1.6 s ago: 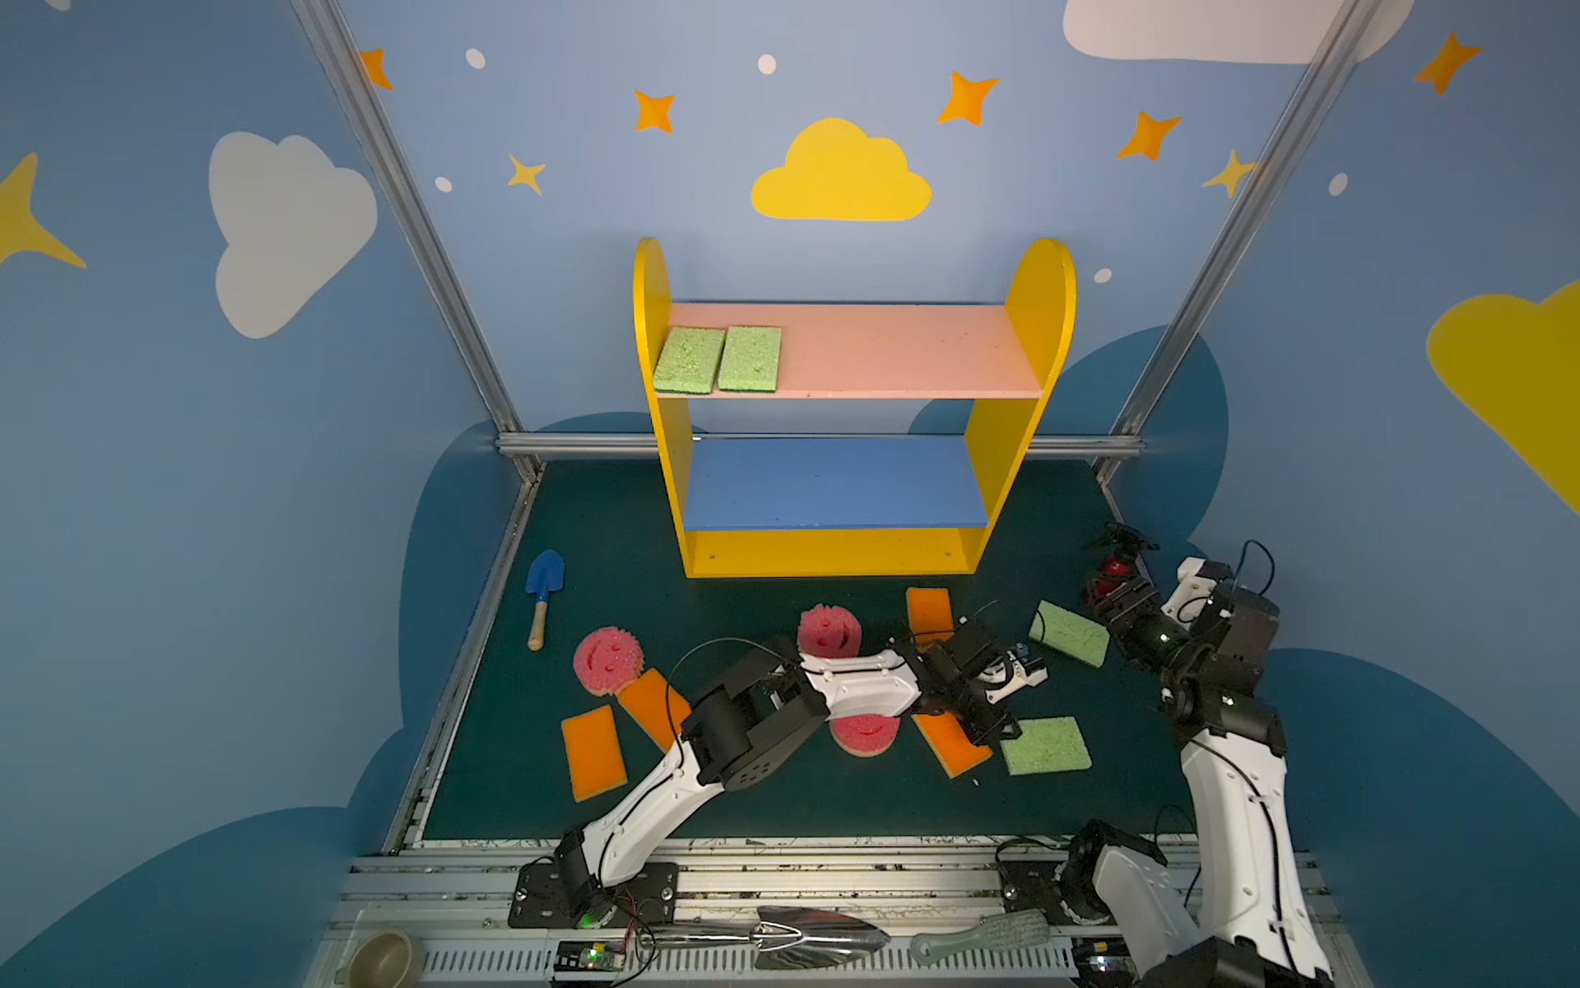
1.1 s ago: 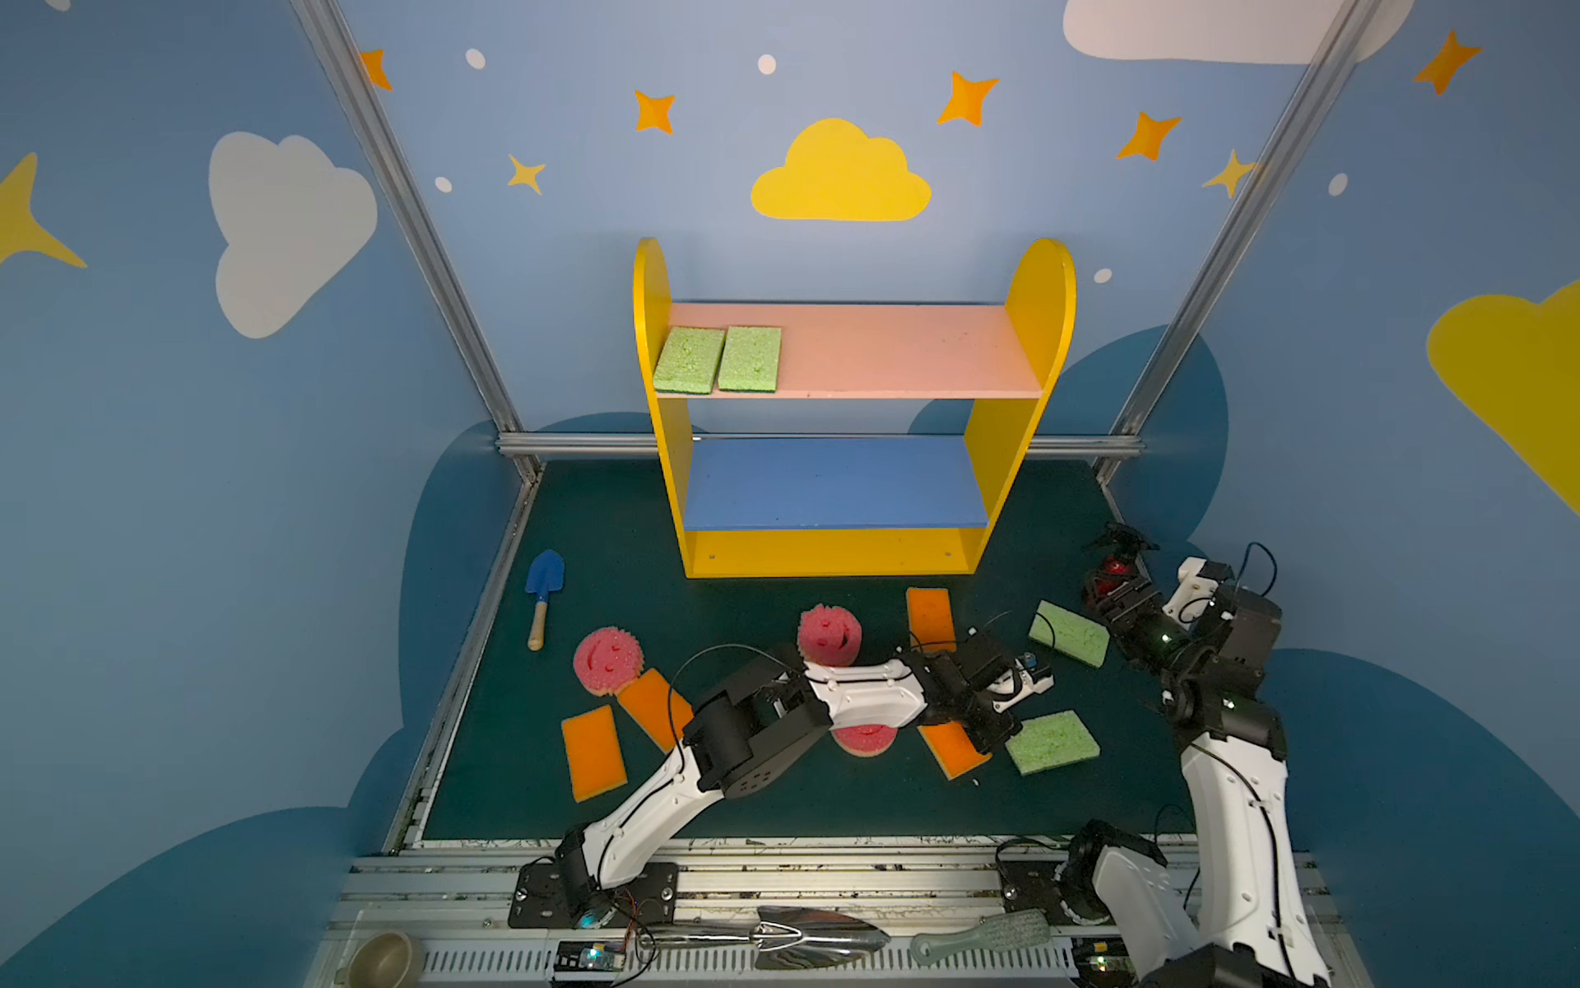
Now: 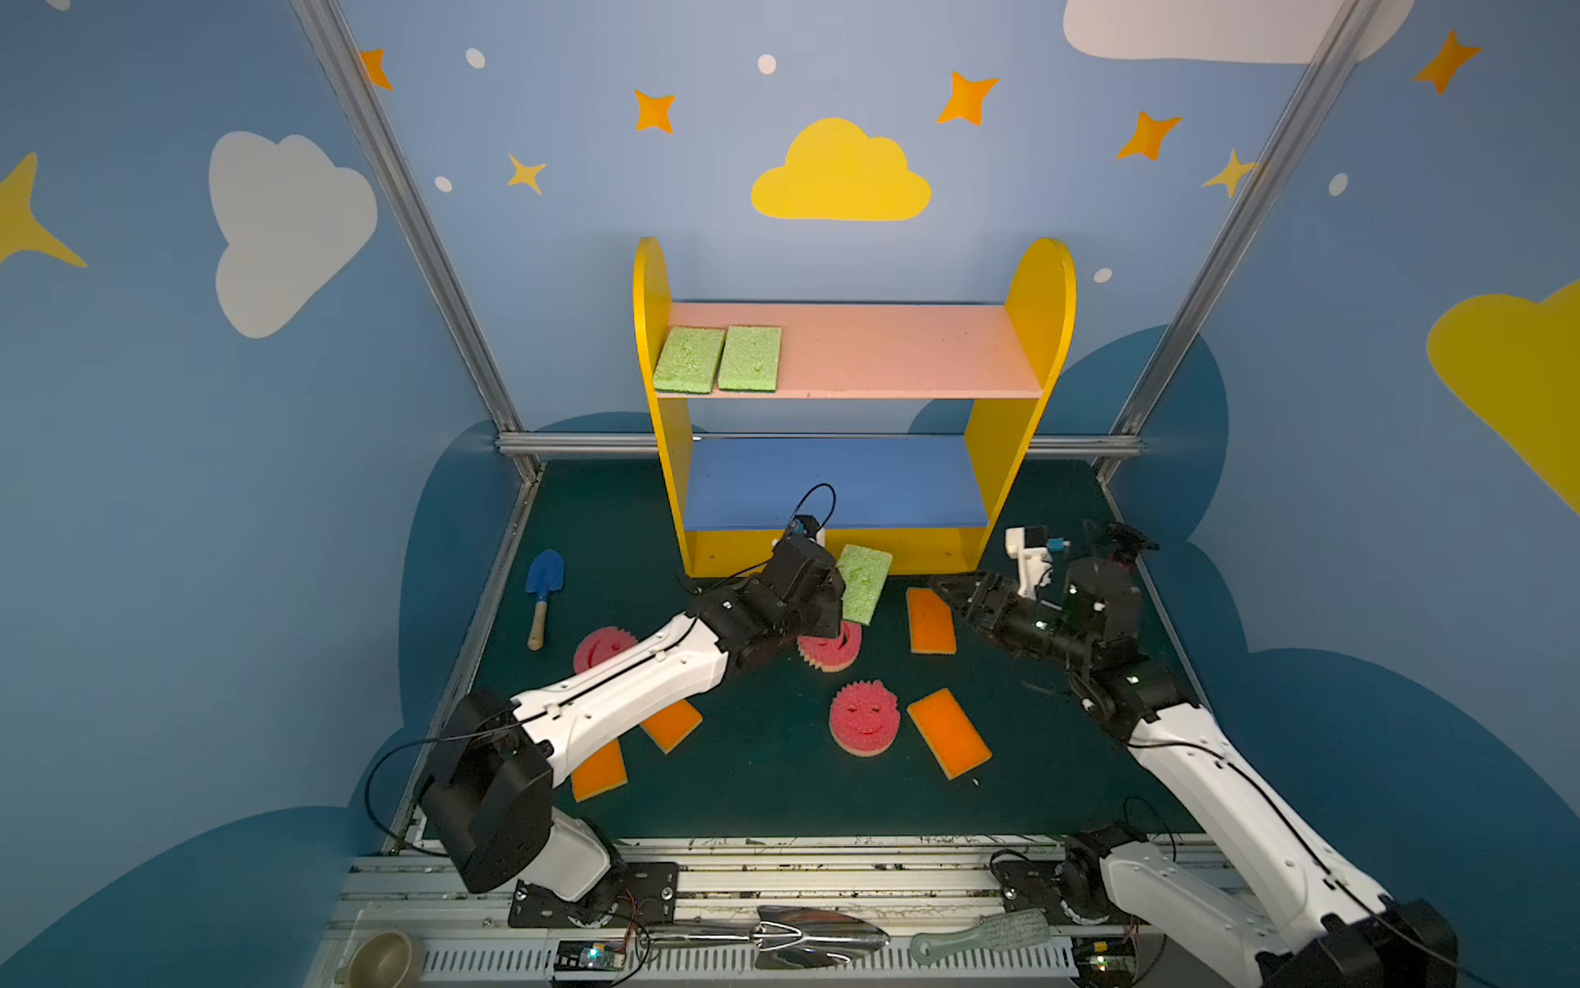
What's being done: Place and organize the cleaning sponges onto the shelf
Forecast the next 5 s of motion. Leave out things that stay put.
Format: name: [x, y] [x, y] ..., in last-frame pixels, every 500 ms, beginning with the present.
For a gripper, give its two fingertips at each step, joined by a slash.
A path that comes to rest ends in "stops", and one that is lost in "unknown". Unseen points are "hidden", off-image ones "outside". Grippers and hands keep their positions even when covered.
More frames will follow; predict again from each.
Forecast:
green rectangular sponge: [859, 583] [830, 573] [807, 564] [805, 558] [805, 547] [817, 495] [815, 402] [817, 347] [817, 345] [815, 355] [812, 365]
robot's left gripper: [827, 594]/[828, 594] [791, 586]/[791, 586] [773, 578]/[773, 578] [777, 575]/[777, 575] [765, 576]/[790, 574] [680, 619]/[742, 610] [693, 626]/[753, 620] [700, 628]/[758, 622] stops
robot's right gripper: [933, 580]/[949, 595] [839, 578]/[852, 589] [821, 585]/[834, 597] [811, 583]/[818, 589] [814, 588]/[814, 588] [836, 530]/[836, 530] [839, 422]/[840, 423] [836, 378]/[836, 378] [830, 379]/[830, 379] [829, 374]/[834, 382] [832, 379]/[849, 392]

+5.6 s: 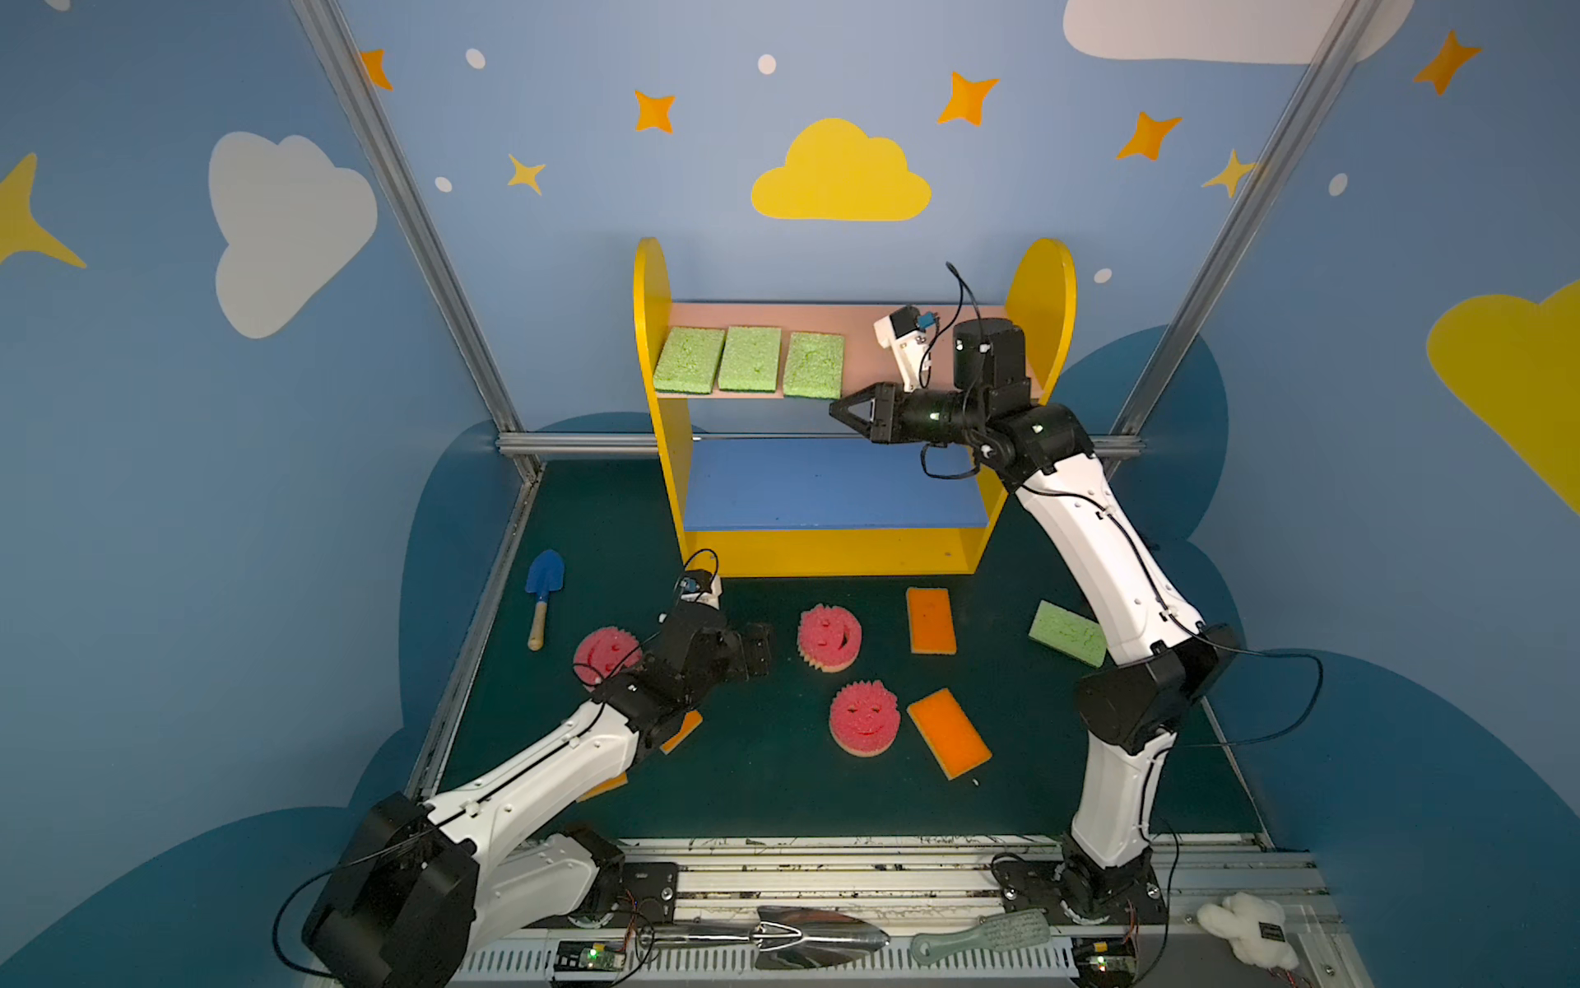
green rectangular sponge: [1069, 635] [1069, 635] [1069, 635] [1069, 635] [1069, 635] [1069, 635] [1069, 635] [1067, 634] [1057, 631] [1041, 627] [1024, 627]
robot's left gripper: [711, 633]/[769, 629] [712, 633]/[769, 629] [712, 633]/[769, 629] [726, 634]/[784, 635] [769, 638]/[824, 647] [775, 643]/[830, 653] [775, 650]/[830, 660] [775, 650]/[829, 659] [775, 651]/[829, 659] [773, 643]/[828, 650] [773, 634]/[828, 641]
robot's right gripper: [832, 408]/[837, 408] [834, 393]/[836, 393] [827, 392]/[832, 392] [845, 418]/[867, 418] [990, 526]/[1005, 533] [1032, 603]/[1060, 624] [1031, 600]/[1058, 618] [1021, 612]/[1047, 628] [1023, 618]/[1031, 623] [1010, 625]/[1010, 625] [969, 612]/[973, 613]

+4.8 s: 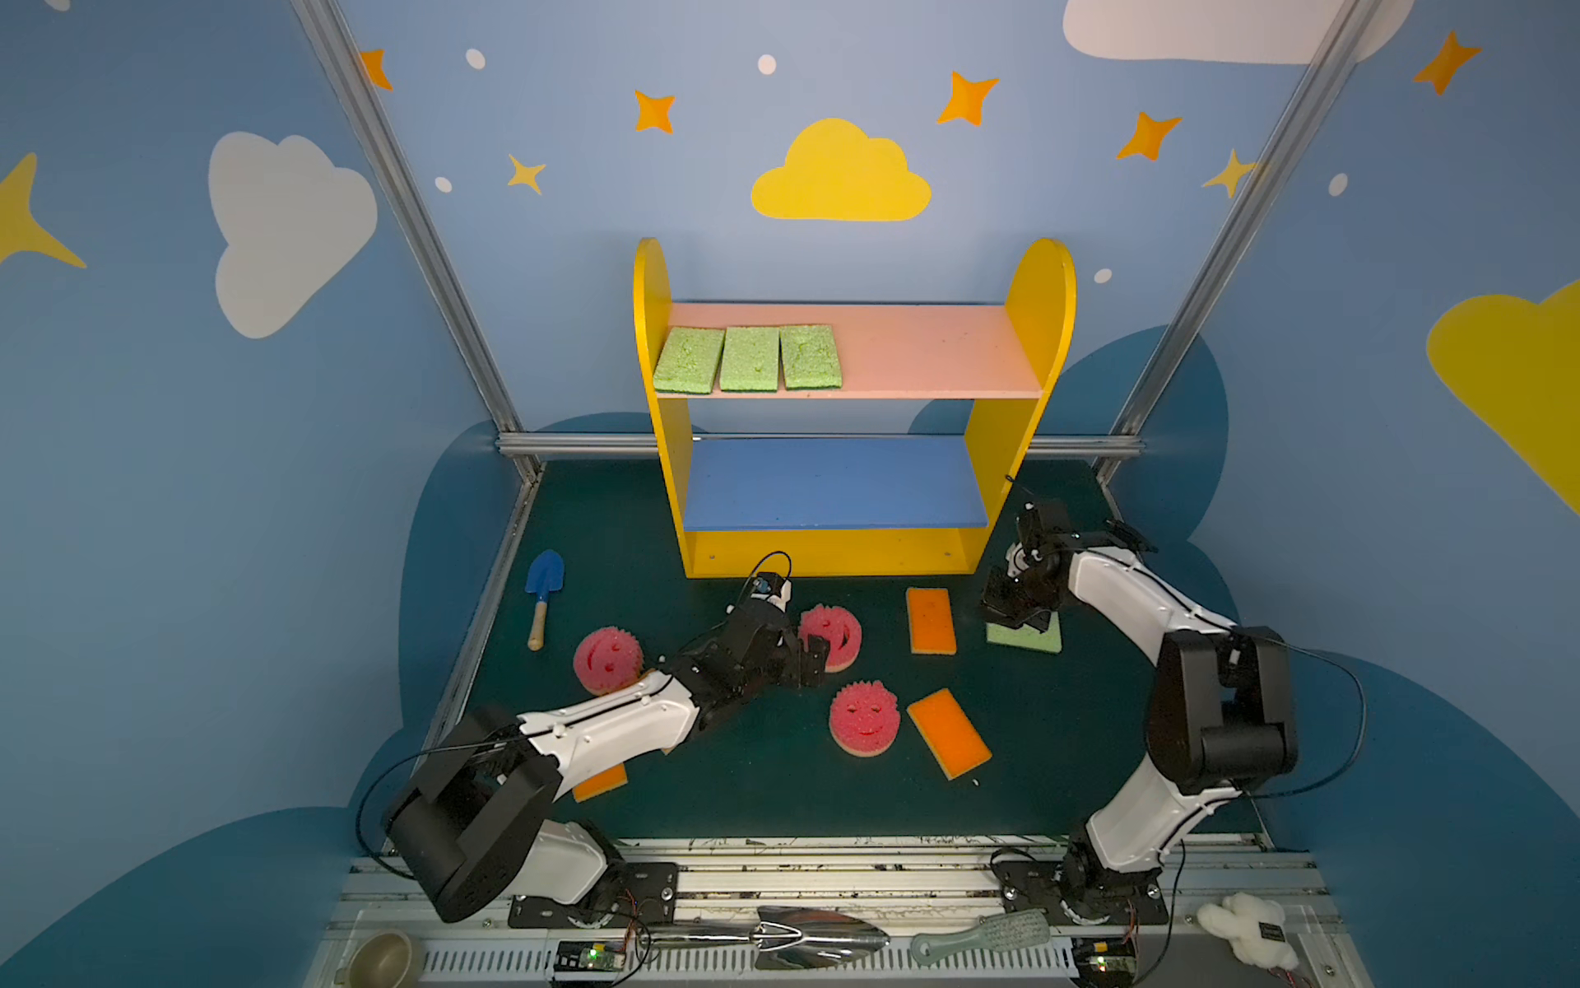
green rectangular sponge: [1024, 627] [1024, 627] [1024, 627] [1024, 627] [982, 623] [892, 620] [852, 615] [839, 610] [810, 590] [776, 553] [763, 524]
robot's left gripper: [772, 637]/[827, 644] [771, 632]/[826, 639] [768, 642]/[821, 646] [769, 644]/[822, 648] [775, 636]/[826, 638] [789, 613]/[832, 609] [805, 611]/[833, 603] [825, 600]/[826, 600] [793, 601]/[793, 601] [751, 560]/[751, 560] [740, 533]/[740, 533]
robot's right gripper: [987, 617]/[987, 617] [967, 617]/[1001, 625] [976, 615]/[1009, 619] [992, 624]/[992, 624] [969, 619]/[969, 619] [883, 630]/[883, 630] [842, 627]/[842, 627] [836, 626]/[836, 626] [842, 612]/[865, 598] [826, 570]/[838, 577] [792, 542]/[796, 557]

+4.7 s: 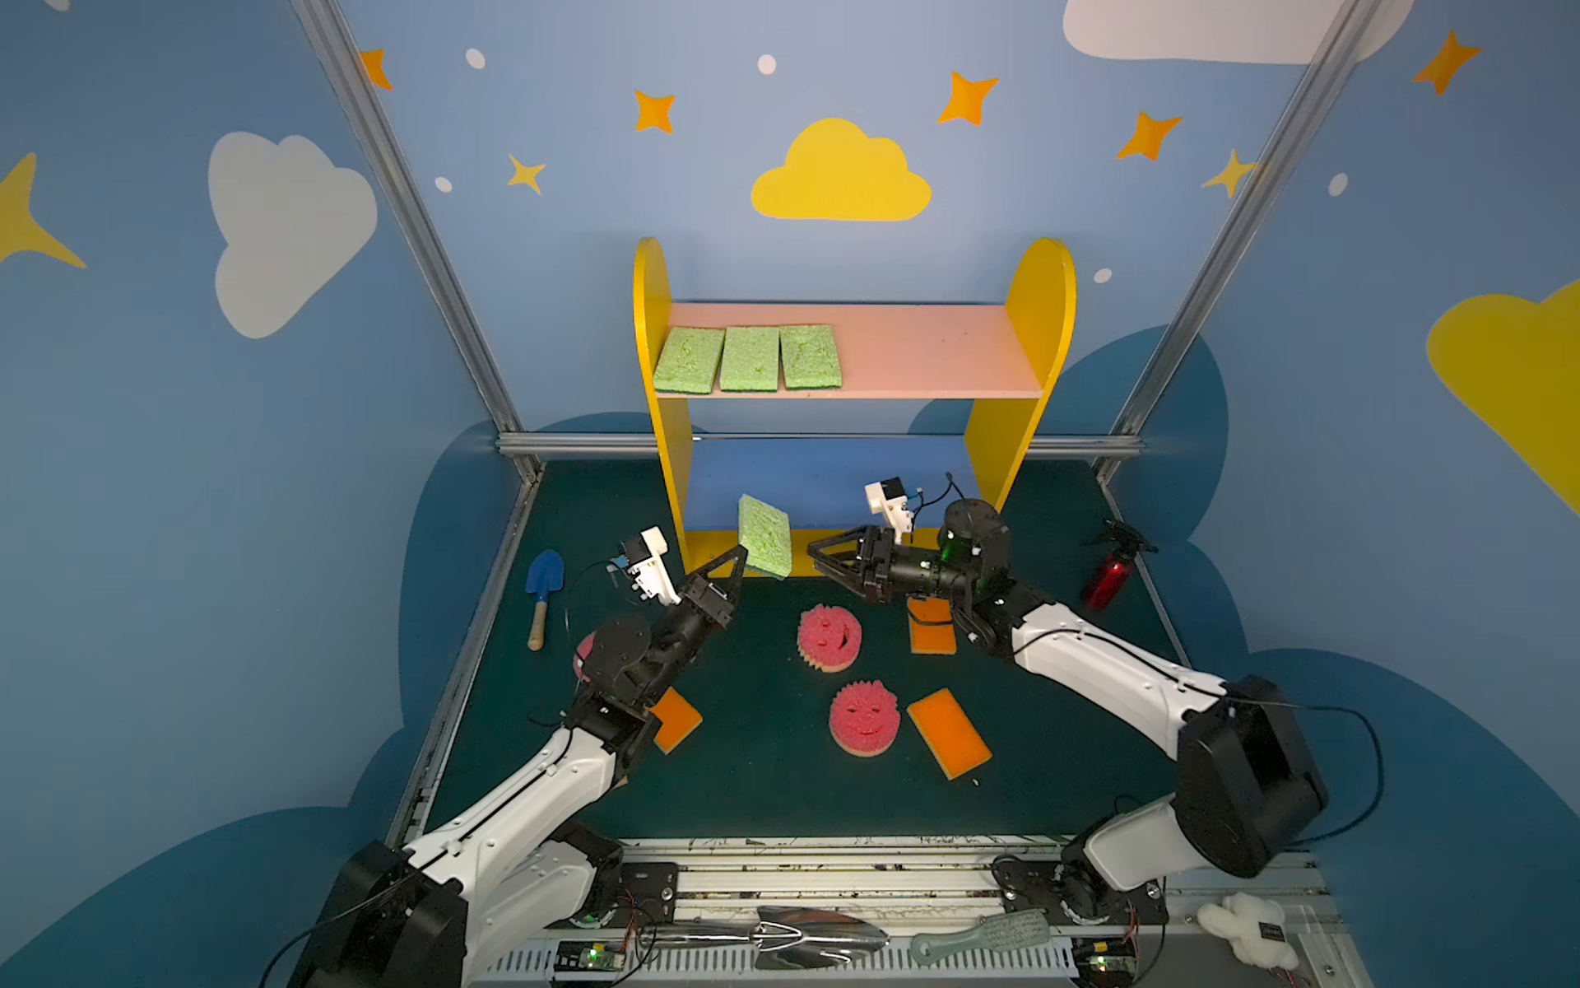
green rectangular sponge: [765, 536] [761, 515] [760, 508] [760, 503] [774, 501] [835, 420] [886, 353] [890, 344] [876, 350] [871, 358] [869, 363]
robot's left gripper: [742, 549]/[742, 549] [741, 529]/[741, 529] [739, 523]/[739, 523] [739, 522]/[740, 522] [717, 546]/[746, 538] [703, 584]/[739, 571] [709, 590]/[746, 575] [712, 597]/[750, 582] stops
robot's right gripper: [808, 551]/[815, 564] [787, 531]/[788, 545] [781, 535]/[782, 546] [780, 536]/[780, 540] [800, 541]/[800, 541] [879, 479]/[879, 479] [910, 387]/[910, 387] [911, 381]/[911, 381] [897, 378]/[902, 379] stops

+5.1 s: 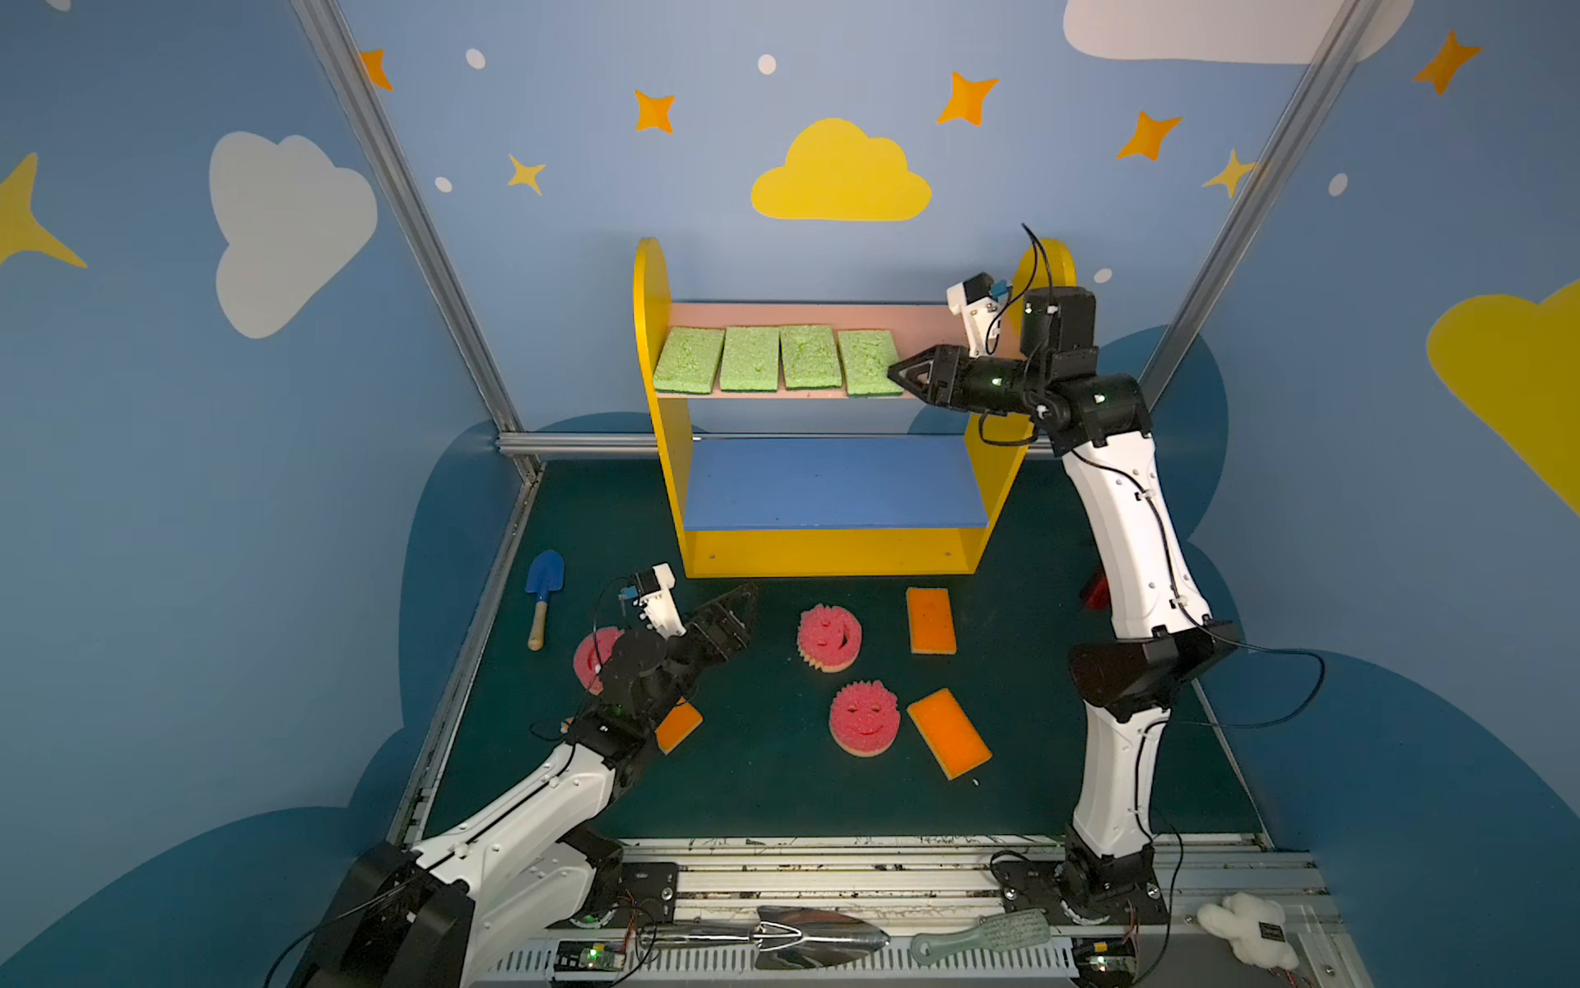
orange rectangular sponge: [657, 711] [657, 711] [657, 711] [657, 711] [657, 711] [657, 711] [657, 711] [657, 711] [660, 705] [677, 672] hidden
robot's left gripper: [717, 602]/[754, 587] [717, 603]/[754, 588] [717, 604]/[754, 589] [717, 605]/[755, 589] [717, 605]/[755, 590] [717, 605]/[755, 590] [710, 606]/[748, 591] [659, 654]/[709, 625] [644, 725]/[699, 696] [709, 677]/[757, 656] [730, 667]/[765, 659]
robot's right gripper: [887, 372]/[902, 376] [873, 388]/[899, 383] [868, 390]/[896, 378] [873, 385]/[899, 375] [866, 380]/[893, 369] [852, 386]/[875, 374] [848, 396]/[883, 377] [873, 397]/[913, 378] [898, 481]/[935, 467] [912, 548]/[944, 538] [909, 564]/[936, 557]

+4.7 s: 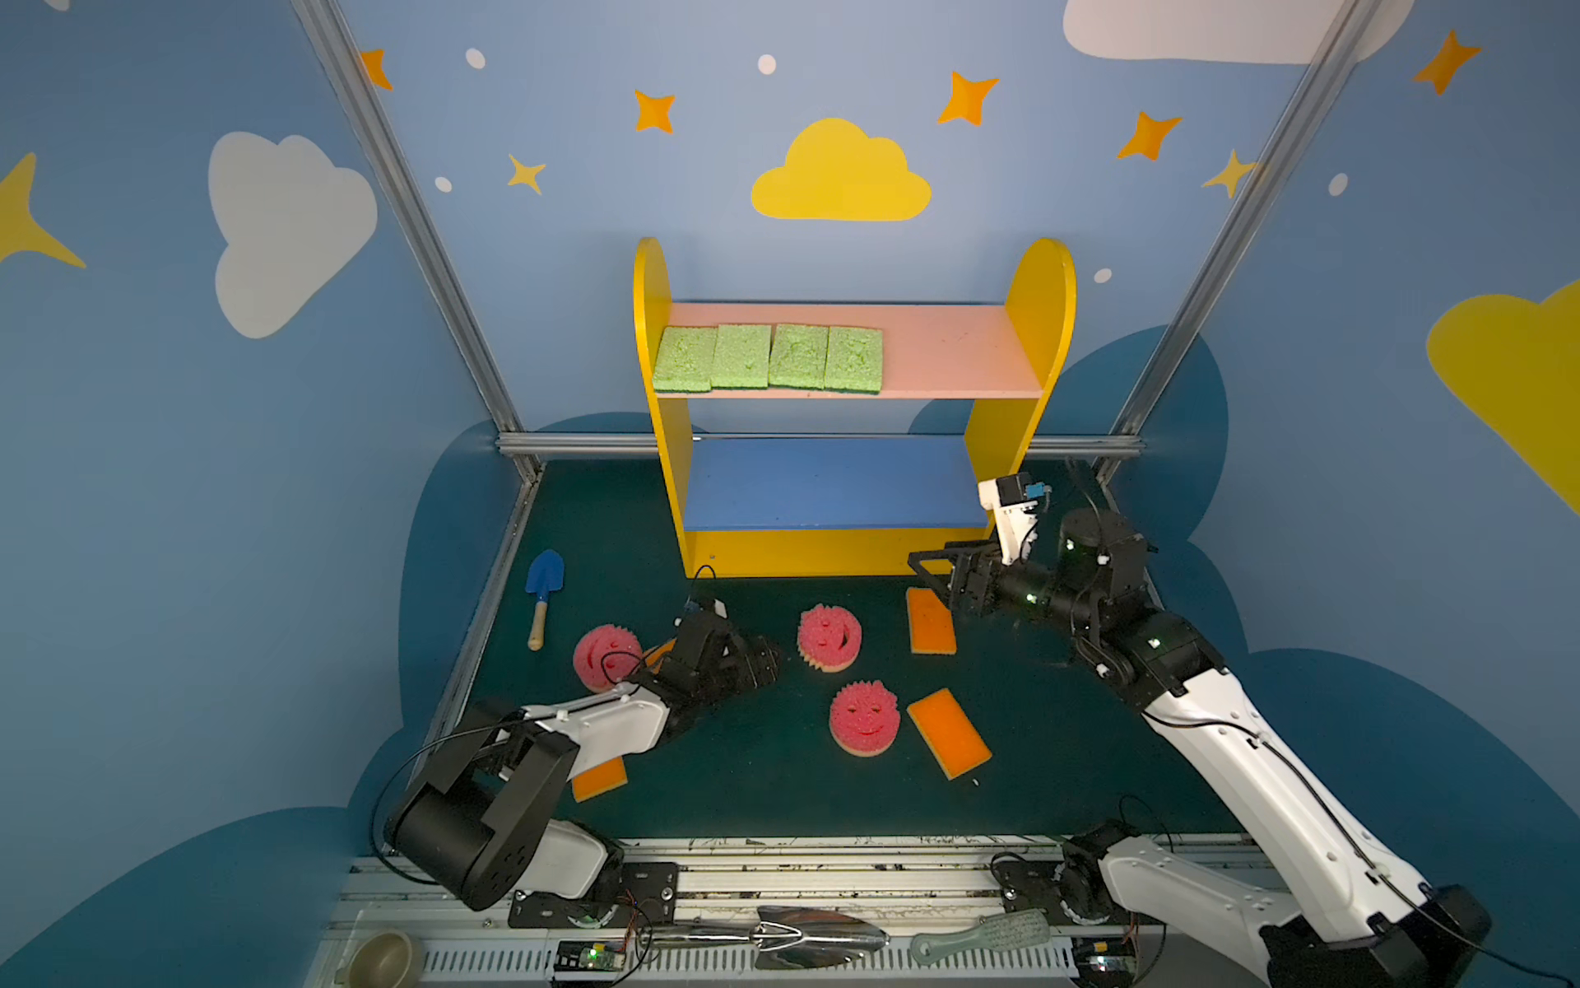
pink smiley sponge: [829, 637] [829, 637] [829, 637] [835, 636] [838, 635] [832, 627] [825, 622] [816, 610] [806, 573] [781, 536] [733, 499]
robot's left gripper: [732, 671]/[779, 654] [717, 662]/[744, 655] [762, 648]/[803, 642] [803, 637]/[823, 634] [813, 633]/[820, 632] [808, 618]/[813, 617] [789, 621]/[793, 621] [793, 622]/[796, 622] [750, 626]/[800, 619] [699, 684]/[753, 677] [685, 693]/[741, 686]
robot's right gripper: [912, 557]/[944, 548] [899, 575]/[925, 569] [875, 623]/[898, 624] [884, 629]/[906, 633] [887, 628]/[910, 633] [872, 636]/[901, 641] [846, 628]/[867, 636] [839, 616]/[847, 621] [839, 595]/[843, 598] [805, 527]/[808, 530] [755, 494]/[758, 497]

